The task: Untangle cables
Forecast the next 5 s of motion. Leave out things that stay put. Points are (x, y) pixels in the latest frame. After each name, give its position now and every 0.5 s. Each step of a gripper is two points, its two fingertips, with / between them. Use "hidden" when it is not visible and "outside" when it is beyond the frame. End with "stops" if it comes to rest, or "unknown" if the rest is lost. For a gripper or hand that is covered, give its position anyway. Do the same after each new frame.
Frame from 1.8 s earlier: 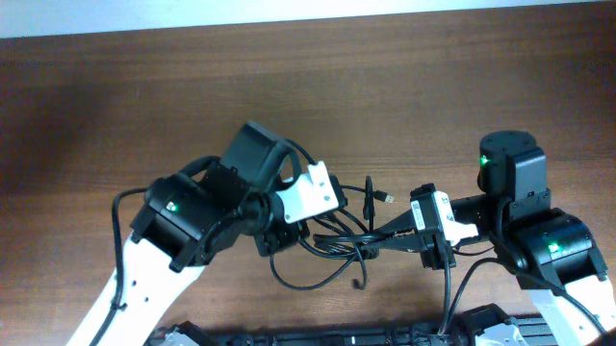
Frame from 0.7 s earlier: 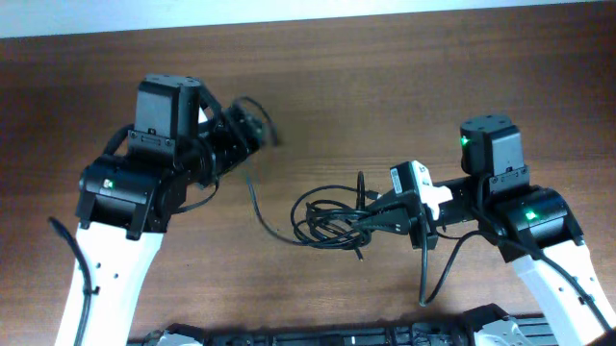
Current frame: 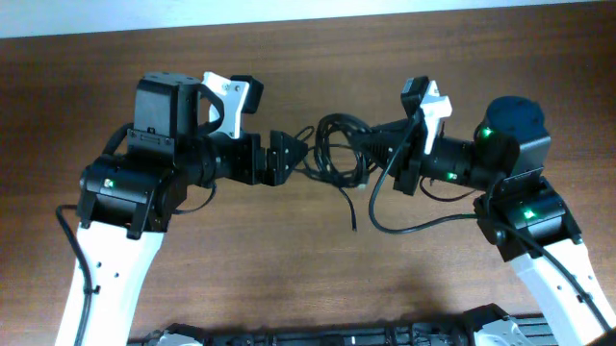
black USB cable with silver plug: (343, 152) (343, 130) (342, 136) (344, 137) (346, 135) (327, 135) (306, 135) (309, 122) (317, 125) (324, 125) (330, 123)
thick black cable: (337, 154) (337, 130) (335, 136) (337, 137) (337, 135) (317, 135) (295, 139) (297, 129) (304, 130) (310, 130) (311, 135)
thin black cable with small plugs: (337, 163) (339, 143) (337, 151) (340, 151) (342, 148) (319, 150) (295, 148) (301, 140) (309, 143) (316, 142) (319, 141)
robot's left gripper: (262, 139)/(306, 148) (277, 120)/(319, 132) (319, 128)/(319, 128) (307, 125)/(330, 134) (329, 137)/(329, 137) (297, 127)/(297, 127) (268, 120)/(268, 120) (277, 117)/(277, 117) (279, 121)/(279, 121) (292, 126)/(292, 126) (314, 122)/(314, 122)
robot's right gripper: (352, 136)/(352, 136) (353, 113)/(353, 113) (351, 121)/(351, 121) (351, 119)/(351, 119) (352, 116)/(352, 115) (345, 118)/(345, 118) (338, 150)/(354, 130) (348, 181)/(338, 138) (344, 170)/(340, 129) (339, 153)/(344, 115) (338, 142)/(352, 108)

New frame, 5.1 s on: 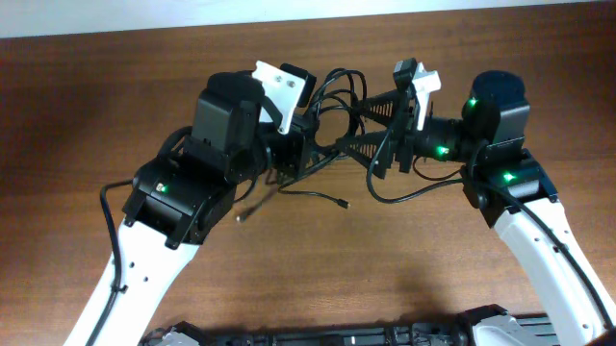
black USB cable with silver plug: (332, 123) (334, 121) (332, 121) (333, 120) (319, 117) (295, 114) (306, 118) (325, 123) (347, 128) (377, 133) (397, 135)
thick black cable: (312, 136) (312, 142) (310, 141) (310, 138) (297, 136) (276, 135) (284, 137) (300, 140) (318, 143) (345, 144) (354, 150)
thin black cable with small plugs: (320, 140) (321, 138) (321, 137) (326, 139) (313, 135) (290, 127) (300, 130) (318, 136) (339, 141) (370, 144) (387, 154)
robot's left gripper: (317, 123)/(317, 123) (328, 112)/(328, 112) (324, 104)/(324, 104) (312, 97)/(312, 97) (263, 104)/(263, 104) (254, 111)/(254, 111) (267, 101)/(267, 101) (302, 125)/(302, 125) (298, 108)/(298, 108) (336, 122)/(336, 122) (349, 130)/(349, 130)
robot's right gripper: (338, 143)/(353, 109) (339, 149)/(353, 113) (341, 140)/(363, 110) (347, 140)/(347, 140) (341, 153)/(341, 153) (357, 136)/(358, 136) (349, 139)/(362, 131) (397, 100)/(429, 105) (386, 132)/(415, 118) (390, 113)/(424, 97) (434, 122)/(480, 134)

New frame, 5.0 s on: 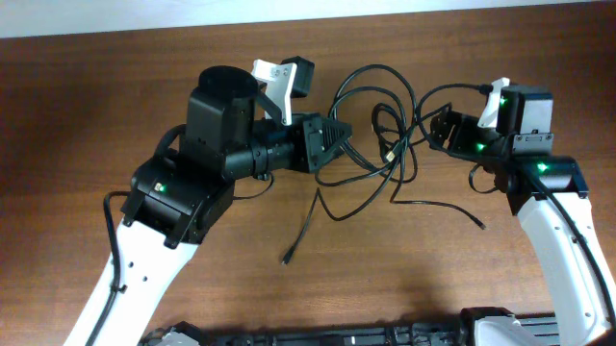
black USB cable with silver plug: (397, 135) (362, 136) (245, 127) (309, 127) (351, 128) (342, 135) (320, 138) (324, 131) (329, 125) (369, 145) (416, 171)
thick black cable: (354, 150) (313, 136) (248, 144) (288, 137) (317, 130) (310, 132) (277, 144) (251, 155) (226, 165) (275, 147) (335, 123)
thin black cable with small plugs: (387, 154) (345, 142) (241, 125) (297, 126) (337, 125) (327, 128) (282, 138) (242, 141) (202, 144) (263, 133) (339, 119)
robot's left gripper: (349, 130)/(349, 130) (287, 112)/(287, 112) (222, 114)/(222, 114) (255, 106)/(255, 106) (309, 97)/(309, 97) (309, 94)/(309, 94) (212, 132)/(212, 132) (148, 142)/(148, 142) (128, 151)/(128, 151) (192, 105)/(192, 105) (304, 96)/(304, 96)
robot's right gripper: (434, 122)/(480, 134) (437, 138)/(483, 151) (394, 150)/(429, 147) (365, 161)/(376, 142) (347, 159)/(358, 140) (337, 161)/(337, 161) (335, 148)/(335, 148) (396, 112)/(396, 112) (456, 94)/(456, 94) (449, 107)/(453, 89) (365, 116)/(384, 105)

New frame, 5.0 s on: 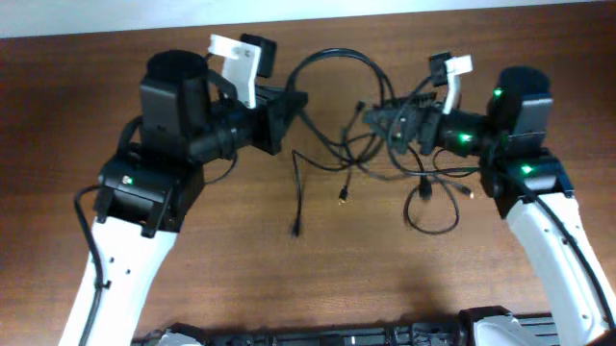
black USB cable with silver plug: (416, 171) (434, 174) (452, 178) (473, 197) (466, 200) (468, 194) (469, 189) (468, 188) (469, 183) (494, 149) (541, 95)
thick black cable: (335, 123) (325, 107) (316, 91) (290, 104) (300, 125) (312, 145) (323, 165) (325, 169) (325, 168) (327, 160) (335, 145)
thin black cable with small plugs: (339, 119) (321, 103) (303, 86) (239, 127) (231, 111) (244, 134) (257, 157) (260, 161) stops
robot's left gripper: (304, 96)/(304, 96) (314, 104)/(314, 104) (231, 100)/(231, 100) (207, 104)/(207, 104) (196, 104)/(196, 104) (181, 123)/(235, 97) (231, 134)/(284, 127) (250, 137)/(300, 135) stops
robot's right gripper: (365, 116)/(384, 105) (433, 130)/(478, 146) (457, 135)/(502, 156) (438, 134)/(482, 150) (411, 136)/(450, 140) (411, 144)/(449, 149) (449, 150)/(499, 167) (476, 186)/(522, 214) (482, 202)/(485, 205) (530, 123)/(530, 123) (587, 59)/(587, 59)

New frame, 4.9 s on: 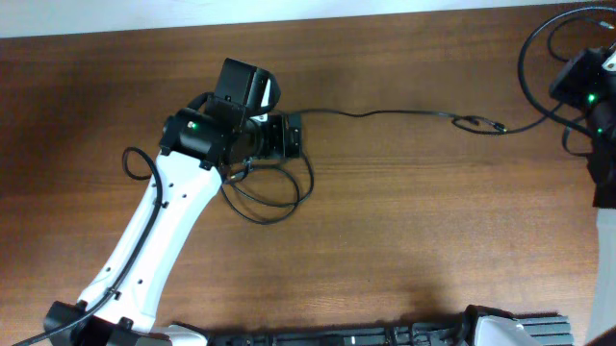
black USB cable with silver plug: (544, 91) (531, 111) (496, 109) (478, 112) (478, 114) (491, 115) (573, 151) (595, 139) (590, 151) (583, 168) (583, 169)
thick black cable: (335, 144) (335, 148) (326, 156) (320, 160) (315, 159) (304, 158) (295, 166) (300, 170) stops
robot's left gripper: (249, 139)/(299, 136) (251, 135)/(300, 133) (322, 123)/(353, 157) (369, 124)/(374, 170) (393, 130)/(392, 164) (358, 124)/(358, 124) (324, 147)/(330, 153) (313, 151)/(340, 177) (312, 141)/(341, 177) (293, 148)/(324, 199) (290, 148)/(322, 199)
robot's right gripper: (588, 55)/(588, 55) (570, 66)/(570, 66) (513, 61)/(514, 61) (510, 55)/(510, 55) (501, 61)/(502, 61) (541, 73)/(541, 73) outside outside outside (610, 122)/outside outside

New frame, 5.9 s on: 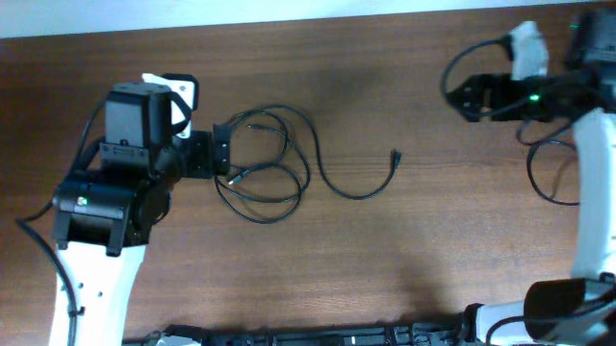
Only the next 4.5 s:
thick black cable: (302, 171) (302, 171) (302, 171) (302, 171) (305, 167) (313, 159) (342, 101) (472, 29) (533, 50) (570, 62)
robot's left gripper: (163, 132)/(224, 135) (111, 139)/(172, 133) (92, 159)/(152, 147) stops
robot's right gripper: (444, 100)/(486, 96) (326, 154)/(355, 131) (242, 226)/(258, 190) (237, 239)/(250, 206) (238, 241)/(238, 241) (290, 195)/(290, 195) (338, 7)/(338, 7) outside outside (614, 24)/(614, 24)

